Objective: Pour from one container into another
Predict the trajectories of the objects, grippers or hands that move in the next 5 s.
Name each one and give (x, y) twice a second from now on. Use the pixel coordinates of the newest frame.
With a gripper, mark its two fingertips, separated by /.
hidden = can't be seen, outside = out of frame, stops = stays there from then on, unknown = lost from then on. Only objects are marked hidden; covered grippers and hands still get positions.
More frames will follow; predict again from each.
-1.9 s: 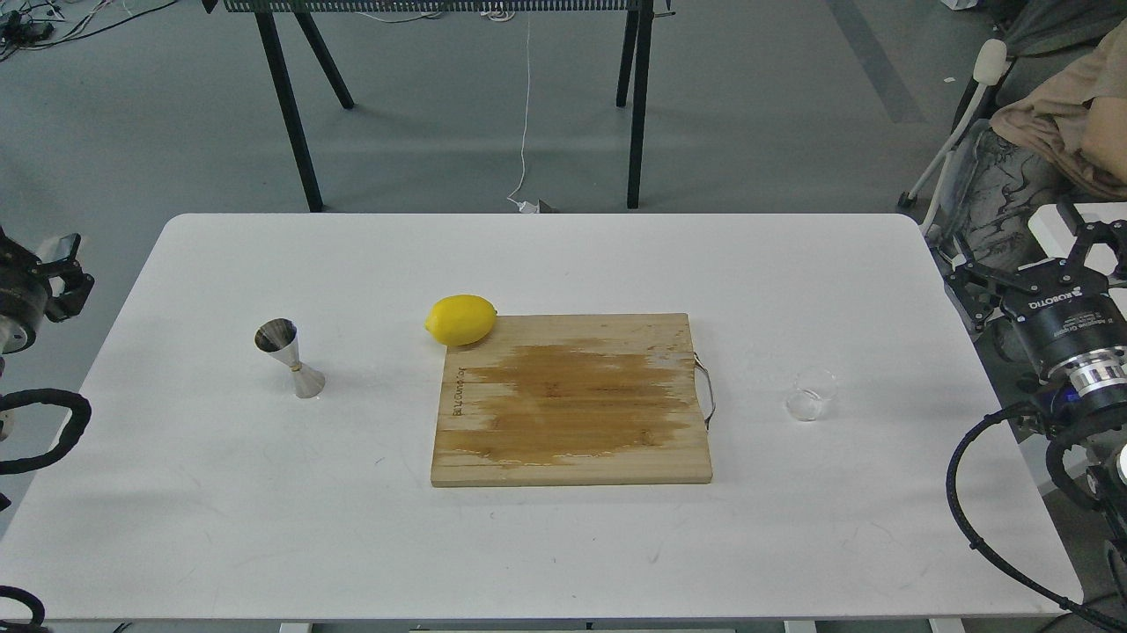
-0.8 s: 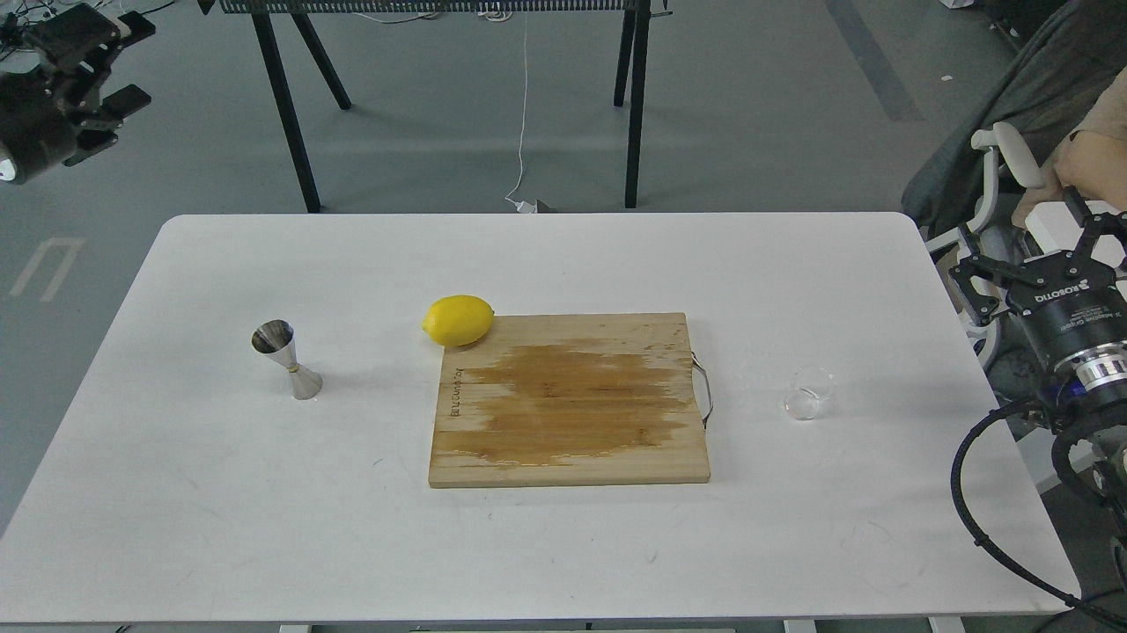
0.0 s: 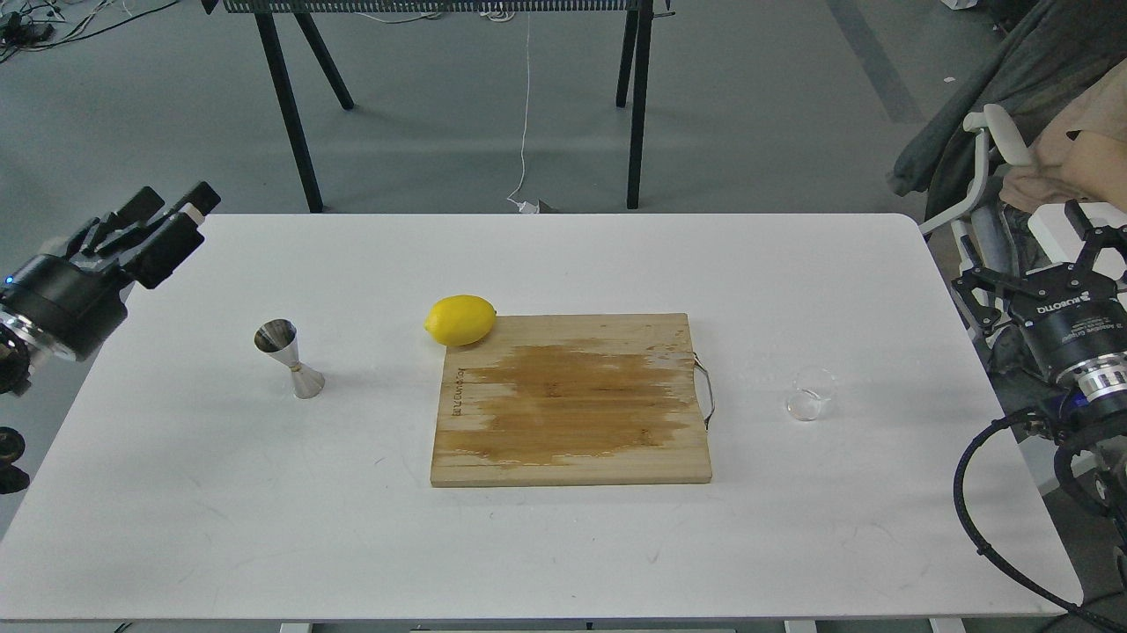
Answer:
steel jigger: (289, 359) (289, 359) (289, 359) (289, 359) (289, 359) (289, 359) (289, 359) (311, 325) (354, 260) (397, 195) (531, 288)
robot's left gripper: (211, 193)/(158, 194) (266, 309)/(209, 296) (270, 367)/(213, 359) (280, 389)/(223, 385) (303, 376)/(247, 373) (325, 362)/(270, 358) (342, 354)/(290, 350) (323, 351)/(300, 349) (310, 339)/(306, 338) (421, 189)/(417, 188) (642, 330)/(639, 328)

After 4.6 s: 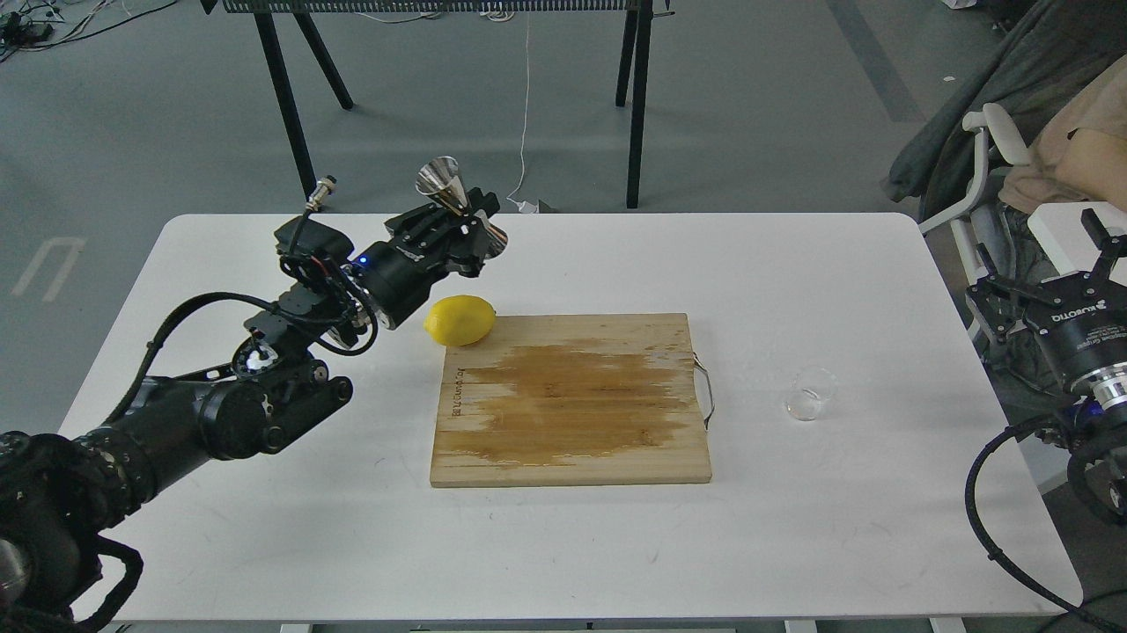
steel jigger: (461, 207) (561, 323) (563, 358) (560, 366) (565, 378) stops
robot's left gripper: (513, 210)/(509, 208) (622, 346)/(618, 344) (591, 359)/(586, 355) (592, 368)/(577, 357) (600, 384)/(563, 355) (608, 395)/(563, 359) (605, 408)/(560, 374) (593, 411)/(549, 377) (569, 405)/(525, 372) (467, 382)/(423, 353) (351, 271)/(335, 311)
robot's right gripper: (1088, 214)/(989, 244) (1085, 217)/(987, 248) (1081, 221)/(984, 251) (1082, 224)/(985, 254) (1080, 226)/(983, 256) (1081, 230)/(985, 260) (1080, 234)/(984, 264) (1080, 234)/(983, 263) (1081, 236)/(985, 266) (1080, 236)/(984, 265) (1060, 230)/(966, 260)

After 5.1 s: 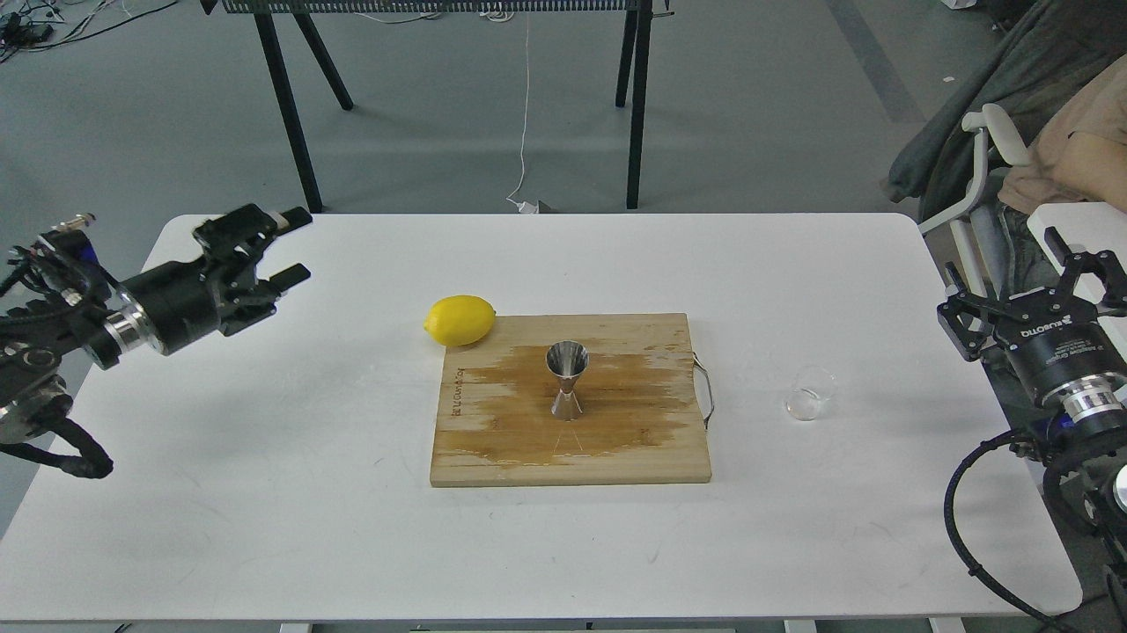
small clear glass cup: (812, 396) (812, 396) (812, 396) (812, 396) (812, 396) (812, 396) (812, 396) (810, 394) (808, 390) (795, 319) (727, 208)
robot's left gripper: (266, 186)/(275, 244) (8, 154)/(82, 210) (22, 172)/(94, 226) (27, 189)/(96, 243) (31, 199)/(99, 252) (29, 202)/(96, 255) (29, 209)/(96, 261) (27, 211)/(93, 263) (22, 215)/(89, 267) stops
robot's right gripper: (1038, 232)/(947, 263) (1013, 238)/(923, 258) (947, 367)/(872, 382) (898, 387)/(830, 403) (870, 387)/(805, 403) (853, 381)/(791, 398) (829, 381)/(780, 395) (822, 383)/(785, 394) (819, 386)/(789, 395) (812, 312)/(780, 325) (725, 166)/(694, 196)

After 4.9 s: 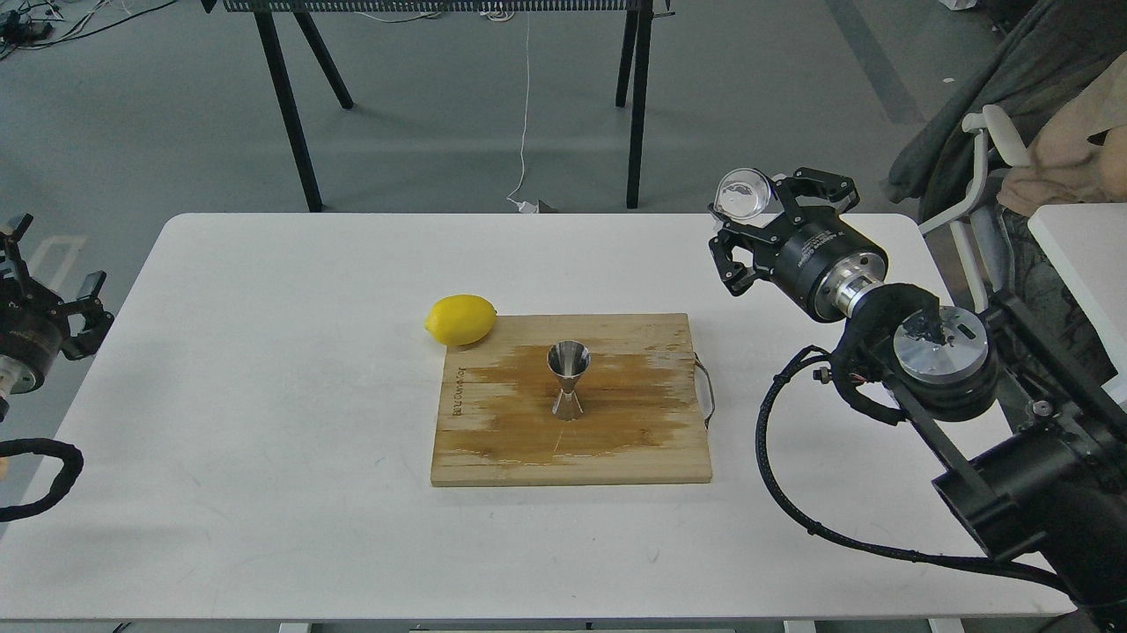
small clear glass cup: (745, 200) (638, 242) (611, 285) (580, 303) (568, 309) (561, 311) (571, 307) (574, 314) stops
robot's right gripper: (749, 174)/(717, 200) (641, 205)/(625, 241) (609, 249)/(601, 284) (574, 268)/(573, 301) (564, 277)/(568, 308) (552, 278)/(560, 307) (562, 276)/(569, 305) (563, 287)/(573, 315) (561, 287)/(571, 314) (556, 294)/(570, 318) (559, 302)/(576, 323)

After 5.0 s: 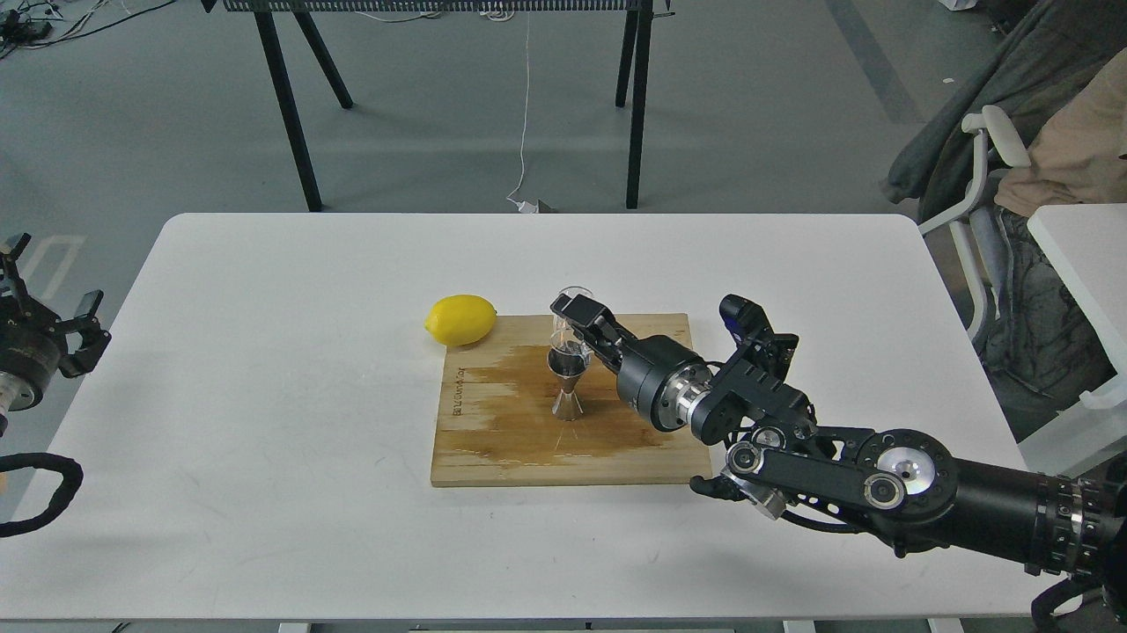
small clear glass cup: (572, 322) (570, 315) (575, 295) (579, 276) (646, 234) (813, 243) (892, 324) (894, 378) (882, 386) (860, 391) (854, 394)
robot's left gripper: (25, 240)/(91, 292) (25, 240)/(91, 292) (19, 243)/(85, 295) (19, 244)/(85, 296) (12, 245)/(78, 297) (12, 240)/(78, 292) outside/(62, 303) stops
robot's right gripper: (559, 302)/(576, 323) (555, 296)/(573, 316) (550, 300)/(570, 317) (554, 290)/(573, 309) (640, 180)/(632, 215) (858, 194)/(821, 213) (928, 324)/(889, 328) (908, 377)/(874, 375) (894, 383)/(862, 381) (872, 383)/(836, 383) (871, 389)/(831, 388)

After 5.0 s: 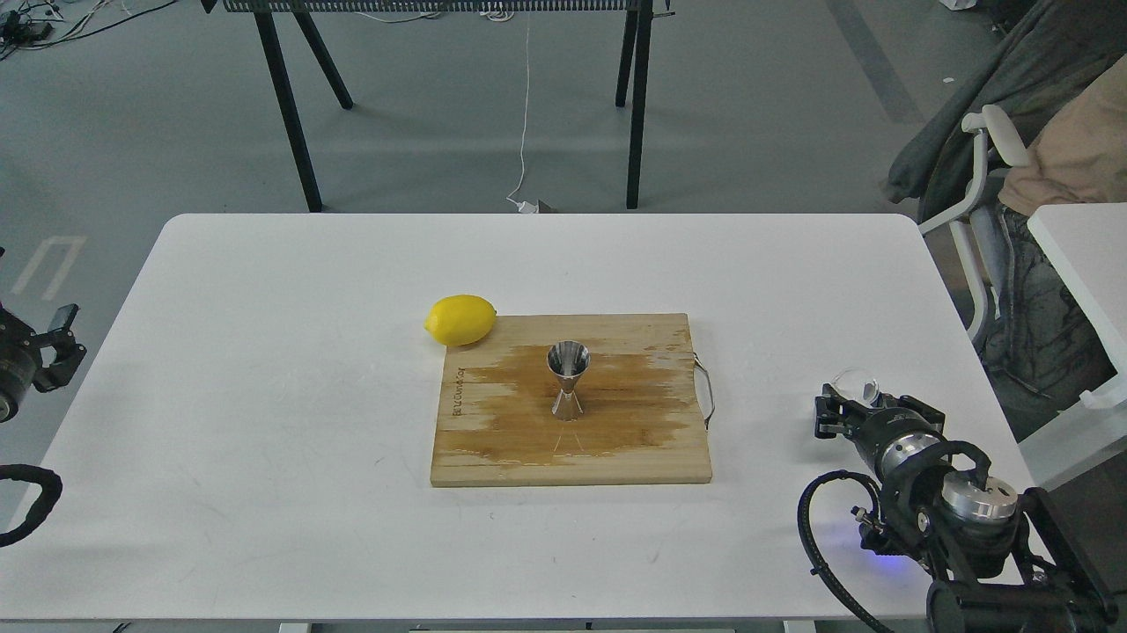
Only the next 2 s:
robot's left gripper: outside/(65, 306) outside/(65, 306) (0, 254)/(66, 306) (1, 246)/(67, 298) (7, 216)/(75, 270)
robot's right gripper: (871, 389)/(832, 388) (883, 387)/(822, 386) (894, 371)/(825, 372) (940, 242)/(856, 253) (967, 111)/(874, 139)

